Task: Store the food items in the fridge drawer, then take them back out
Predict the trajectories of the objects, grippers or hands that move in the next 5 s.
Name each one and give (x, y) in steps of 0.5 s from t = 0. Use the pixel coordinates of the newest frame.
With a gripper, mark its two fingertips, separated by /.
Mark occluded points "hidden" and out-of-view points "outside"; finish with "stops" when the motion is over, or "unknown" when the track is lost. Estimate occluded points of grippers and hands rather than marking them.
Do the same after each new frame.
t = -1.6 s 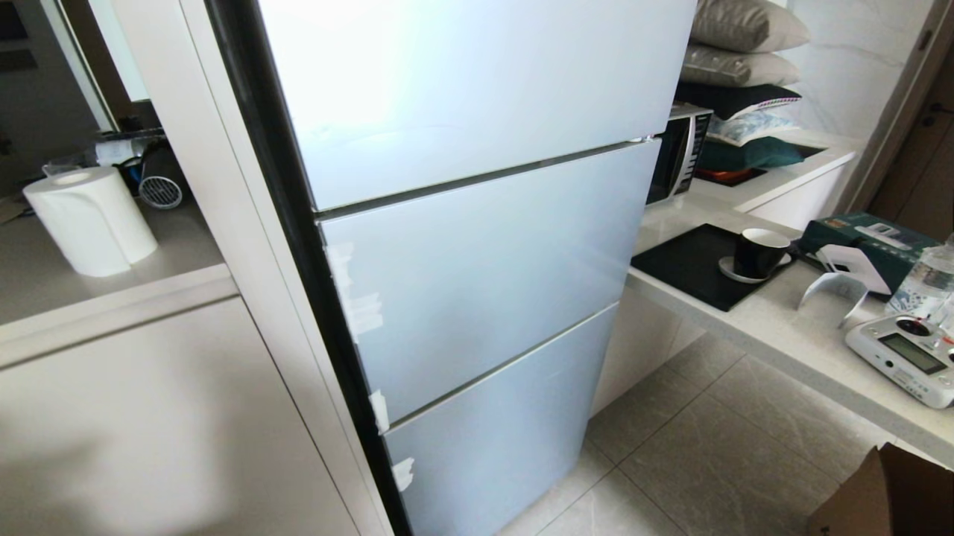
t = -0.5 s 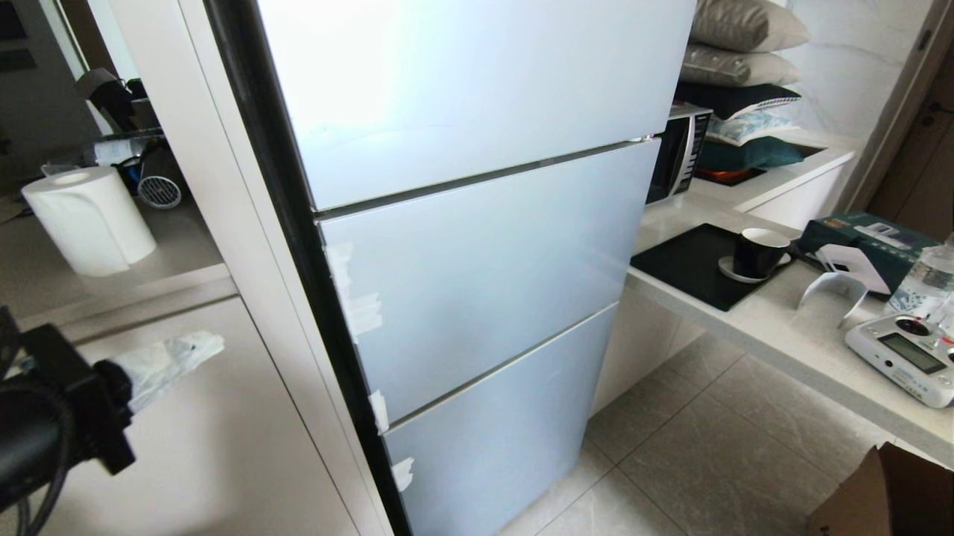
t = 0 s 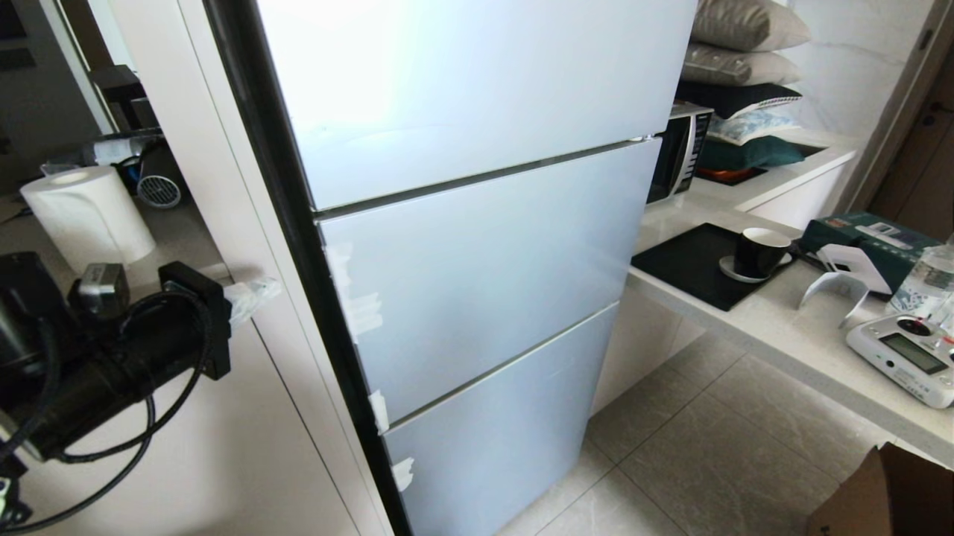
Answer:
silver fridge door: (496, 275) (496, 275) (496, 275) (496, 275) (498, 277) (502, 283) (507, 289) (519, 301) (603, 337) (731, 349) (781, 317)
robot's left gripper: (268, 278)/(268, 275) (295, 255)/(296, 252) (306, 249)/(306, 246) (324, 252)/(325, 250) (342, 260)/(342, 257) (350, 266)/(351, 264) (360, 283)/(361, 281) (390, 306)/(390, 304) (437, 360)/(438, 358) (379, 331)/(380, 330) outside

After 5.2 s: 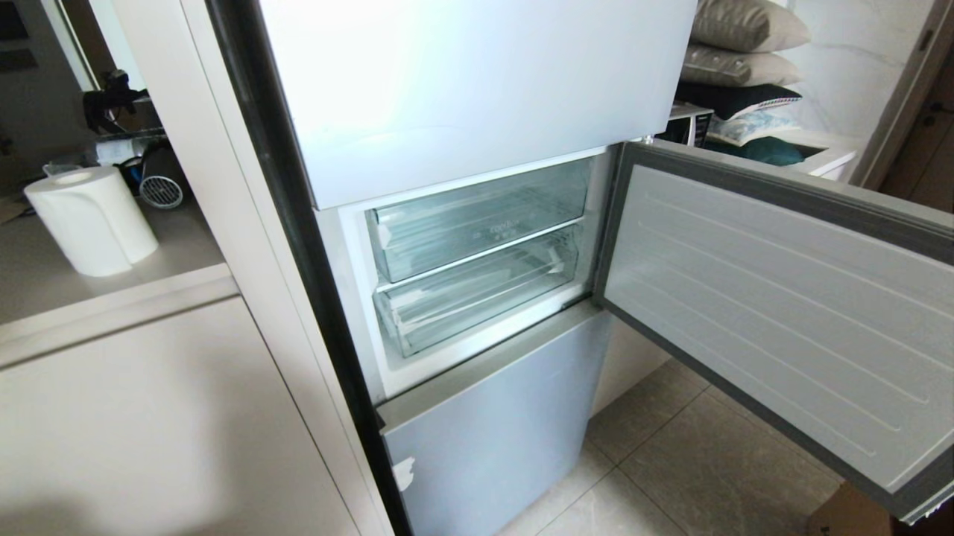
silver fridge door: (781, 307) (781, 300) (781, 304) (781, 308) (781, 308) (820, 319) (888, 326) (926, 366) (932, 377) stops
clear plastic fridge drawer: (480, 289) (480, 289) (480, 289) (480, 289) (480, 289) (522, 289) (651, 303) (741, 320) (756, 323) stops
robot's right gripper: outside outside outside outside outside outside outside outside outside (953, 470)/outside (753, 395)/(783, 394)

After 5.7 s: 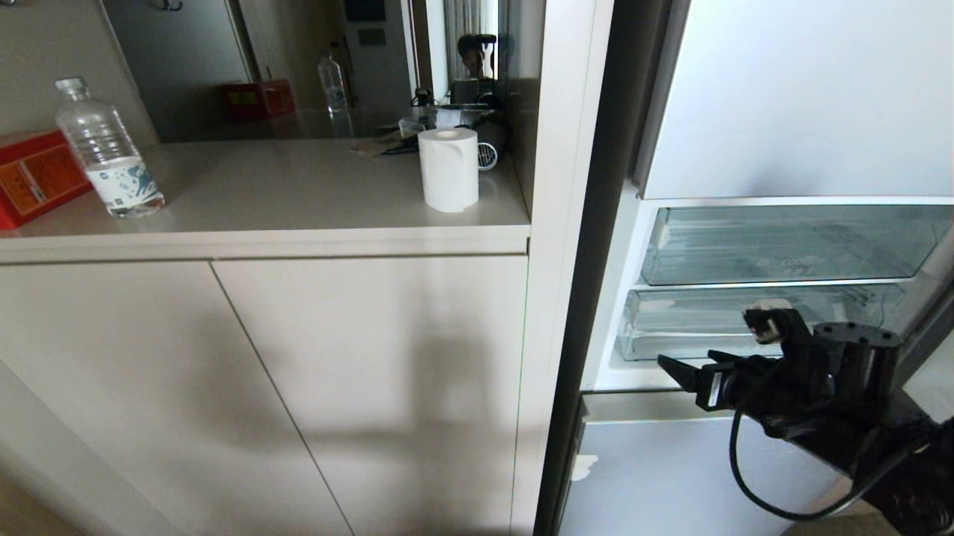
clear plastic fridge drawer: (756, 323) (756, 323) (756, 323) (756, 323) (756, 323) (756, 323) (758, 325) (760, 326) (769, 335) (778, 345) (780, 347)
robot's right gripper: (661, 354)/(711, 349) (634, 339)/(687, 334) (632, 325)/(687, 322) (628, 317)/(684, 314) (618, 318)/(674, 314) (615, 315)/(664, 311) (616, 315)/(627, 314) (620, 324)/(621, 324) (645, 357)/(646, 357) (653, 390)/(692, 385) (710, 392)/(777, 390)

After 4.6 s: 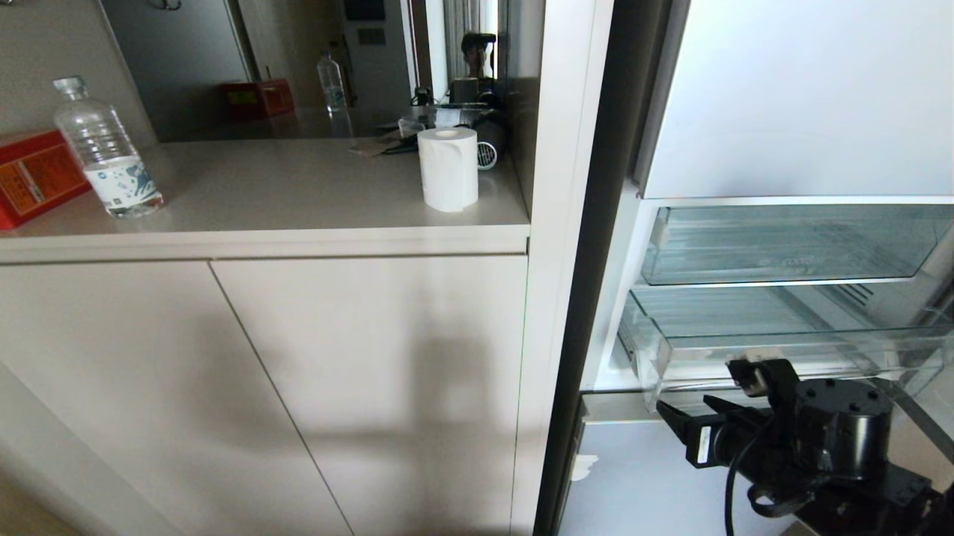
clear plastic fridge drawer: (780, 347) (780, 347) (780, 347) (780, 347) (786, 354) (799, 370) (804, 384) (810, 398) stops
robot's right gripper: (659, 399)/(705, 393) (726, 376)/(798, 376) (762, 305)/(838, 310) (742, 308)/(813, 309) (725, 323)/(790, 322) (757, 359)/(830, 358) (794, 384)/(874, 383) (823, 408)/(909, 408) (845, 436)/(935, 435) (817, 381)/(901, 389) (838, 340)/(926, 353)

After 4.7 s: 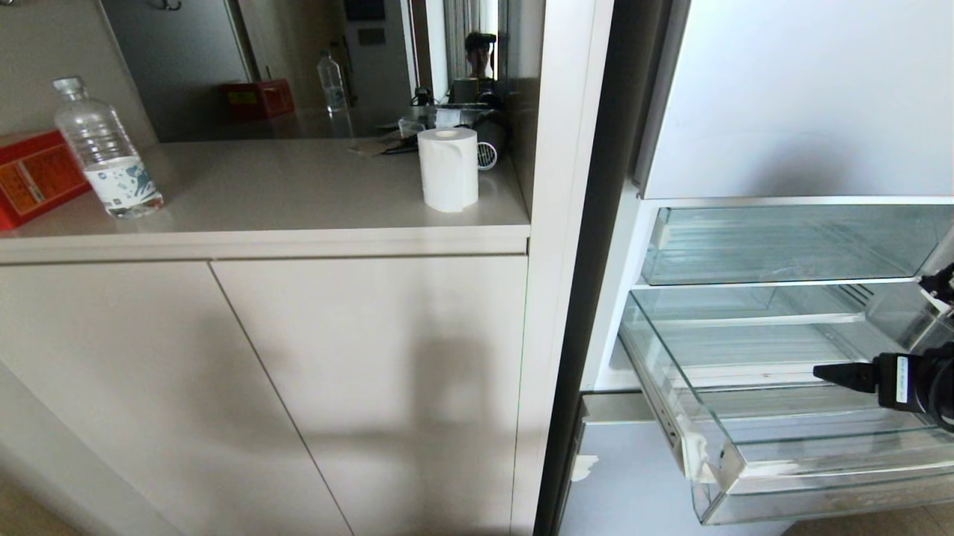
silver fridge door: (929, 372) (929, 372) (929, 372) (929, 372) (929, 372) (929, 372) (923, 358) (878, 316) (801, 292) (751, 278) (747, 277)
clear plastic fridge drawer: (811, 400) (811, 400) (811, 400) (811, 400) (811, 400) (811, 400) (793, 395) (690, 367) (557, 349) (484, 347) (480, 347)
robot's right gripper: (814, 365)/(898, 377) (859, 343)/(951, 359) outside outside outside outside outside outside outside outside outside

